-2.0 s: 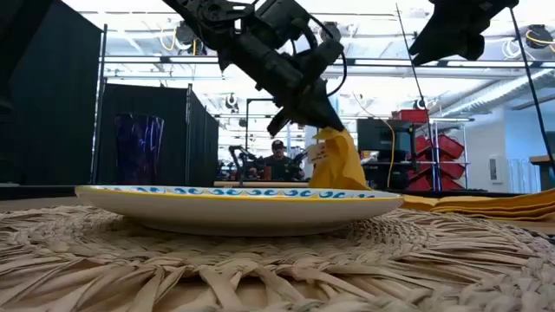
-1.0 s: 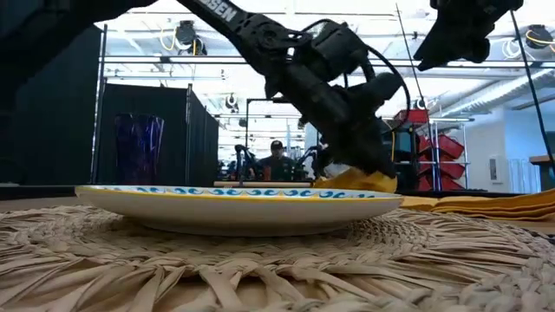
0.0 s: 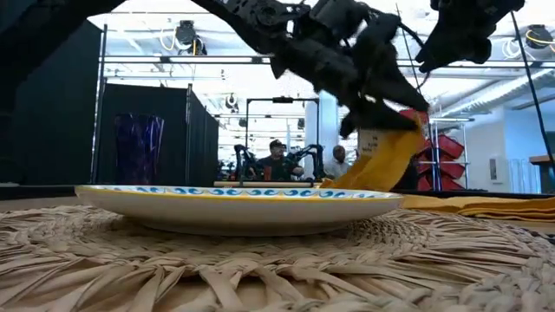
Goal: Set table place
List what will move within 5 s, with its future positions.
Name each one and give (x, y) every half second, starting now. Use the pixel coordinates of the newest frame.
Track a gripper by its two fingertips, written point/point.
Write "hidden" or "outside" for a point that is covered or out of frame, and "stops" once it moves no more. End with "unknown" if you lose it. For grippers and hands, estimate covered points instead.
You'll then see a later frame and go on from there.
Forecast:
yellow cloth napkin with white tag: (380, 168) (363, 183) (367, 185) (367, 185) (367, 185) (367, 185) (365, 183) (358, 171) (356, 171) (369, 172) (384, 172)
left gripper: (417, 127)/(428, 108) (343, 116)/(356, 107) (302, 184)/(318, 179) (316, 180)/(333, 168) (301, 189)/(328, 183) (306, 192)/(333, 186) (339, 177)/(351, 168) (374, 138)/(378, 136) (384, 137)/(388, 134) (422, 139)/(429, 134) (427, 137)/(443, 126)
right gripper: (420, 72)/(415, 60) (421, 73)/(416, 61) (421, 73)/(417, 61) (422, 72)/(418, 60) (424, 69)/(420, 56) (425, 67)/(422, 54) (426, 68)/(422, 55) (425, 67)/(423, 54) (422, 60)/(420, 47) (419, 42)/(418, 25) (421, 39)/(419, 23)

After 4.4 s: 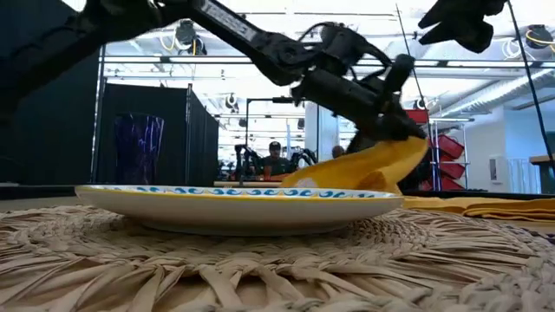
yellow cloth napkin with white tag: (366, 172) (381, 172) (396, 172) (411, 168) (408, 188) stops
left gripper: (421, 140)/(426, 136) (426, 137)/(440, 128) (430, 135)/(454, 120) (434, 123)/(465, 101) (417, 166)/(429, 148) (338, 131)/(348, 122) (279, 93)/(289, 86) (260, 72)/(270, 62) (257, 78)/(266, 68) stops
right gripper: (419, 42)/(418, 26) (420, 40)/(419, 23) (422, 38)/(420, 20) (423, 36)/(421, 18) (423, 36)/(421, 18) (446, 85)/(442, 73) (446, 139)/(439, 130) (420, 180)/(413, 172) (406, 189)/(397, 182) (399, 187)/(390, 182) (411, 189)/(402, 183)

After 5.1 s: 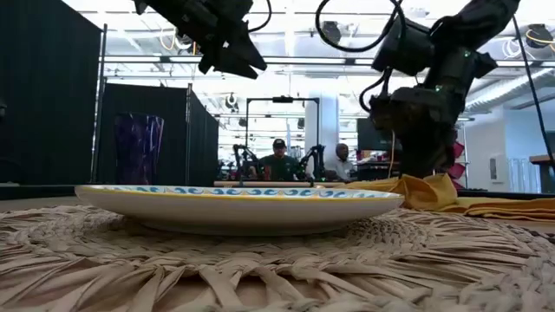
yellow cloth napkin with white tag: (408, 192) (408, 192) (409, 192) (411, 192) (419, 192) (421, 192) (415, 192) (408, 192) stops
right gripper: (415, 189)/(405, 184) (415, 190)/(413, 185) (416, 191)/(420, 186) (417, 193)/(427, 187) (421, 195)/(429, 187) (414, 193)/(418, 186) (389, 187)/(389, 180) (364, 180)/(360, 174) (339, 179)/(333, 173) (325, 188)/(317, 184) (324, 194)/(318, 191)

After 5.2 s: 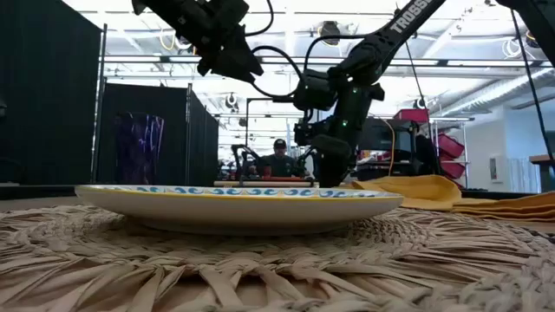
yellow cloth napkin with white tag: (404, 192) (394, 184) (392, 182) (402, 186) (407, 185) (402, 188) stops
right gripper: (326, 194)/(321, 192) (339, 174)/(339, 171) (367, 165)/(371, 162) (420, 173)/(424, 170) (427, 159)/(429, 156) (425, 159)/(418, 155) (401, 179)/(392, 176) (415, 173)/(407, 170) (429, 167)/(423, 163) (443, 174)/(437, 170) (446, 190)/(440, 186)

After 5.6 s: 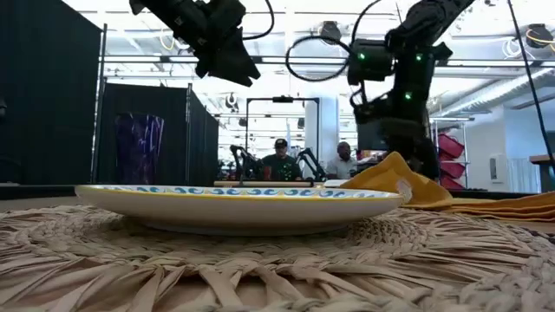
yellow cloth napkin with white tag: (397, 184) (399, 185) (402, 189) (406, 193) (408, 196) (408, 196) (408, 196) (408, 196) (408, 196) (408, 196) (400, 196)
folded yellow cloth napkin: (491, 208) (491, 208) (491, 208) (491, 208) (491, 208) (491, 208) (491, 208) (491, 208) (491, 208) (491, 208) (482, 200)
left gripper: (251, 86)/(260, 76) (251, 86)/(260, 76) (251, 86)/(260, 76) (251, 86)/(260, 76) (259, 80)/(267, 68) (274, 80)/(281, 65) (279, 84)/(286, 68) stops
right gripper: (433, 192)/(422, 188) (426, 190)/(418, 186) (429, 182)/(423, 179) (433, 174)/(429, 172) (434, 144)/(430, 142) (486, 121)/(481, 118) (542, 152)/(540, 148) (553, 189)/(553, 183) (553, 204)/(551, 196) (553, 208)/(545, 200) (524, 189)/(516, 182)

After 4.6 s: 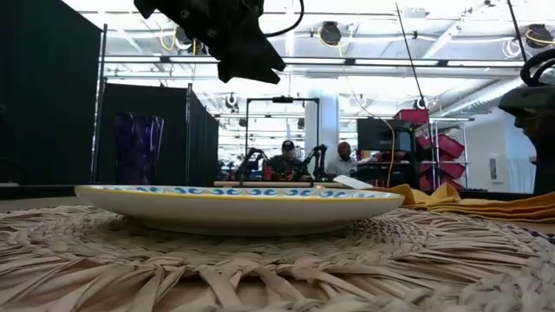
yellow cloth napkin with white tag: (408, 196) (398, 196) (389, 196) (381, 195) (373, 195) (366, 194) (361, 194) stops
folded yellow cloth napkin: (491, 208) (479, 198) (463, 189) (427, 185) (392, 180) (378, 179) (370, 176) (365, 182) (360, 189) stops
left gripper: (279, 82)/(285, 68) (279, 82)/(285, 68) (279, 82)/(285, 68) (279, 83)/(285, 68) (278, 83)/(284, 68) (289, 90)/(296, 77) (302, 106)/(310, 96) (322, 137)/(331, 130) (333, 162)/(343, 157) (313, 160)/(327, 154) (311, 176)/(326, 172)
right gripper: (552, 208)/(545, 200) (517, 184)/(509, 177) (478, 165)/(470, 159) (427, 167)/(420, 160) (376, 168)/(370, 162) (360, 165)/(354, 160) (346, 160)/(340, 155) (359, 157)/(349, 152) (375, 144)/(362, 139) (379, 93)/(368, 82) (408, 116)/(396, 104)

